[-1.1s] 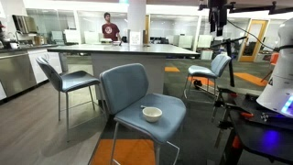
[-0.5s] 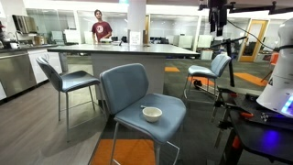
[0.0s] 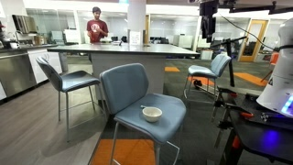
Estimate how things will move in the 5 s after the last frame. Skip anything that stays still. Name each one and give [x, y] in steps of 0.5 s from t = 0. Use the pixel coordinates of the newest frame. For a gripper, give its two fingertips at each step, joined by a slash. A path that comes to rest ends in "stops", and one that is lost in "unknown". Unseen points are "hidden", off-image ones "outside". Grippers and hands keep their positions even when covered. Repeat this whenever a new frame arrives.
gripper: [204, 38]/[209, 42] [179, 64]/[181, 68] [163, 84]/[163, 89] [154, 93]/[154, 98] [149, 98]/[148, 103] [148, 100]/[146, 106] [147, 104]/[146, 109] stops

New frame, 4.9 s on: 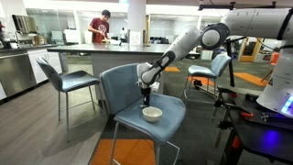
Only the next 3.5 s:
green and white marker: [147, 107] [143, 102] [140, 101] [146, 103] [150, 105] [150, 107] [149, 110] [149, 111]
gripper: [148, 107]/[148, 108] [144, 102]/[144, 103] [140, 101]/[139, 102] [146, 103]/[146, 104] [150, 107]/[150, 108] [149, 105]/[150, 107] [149, 96]/[152, 100] unknown

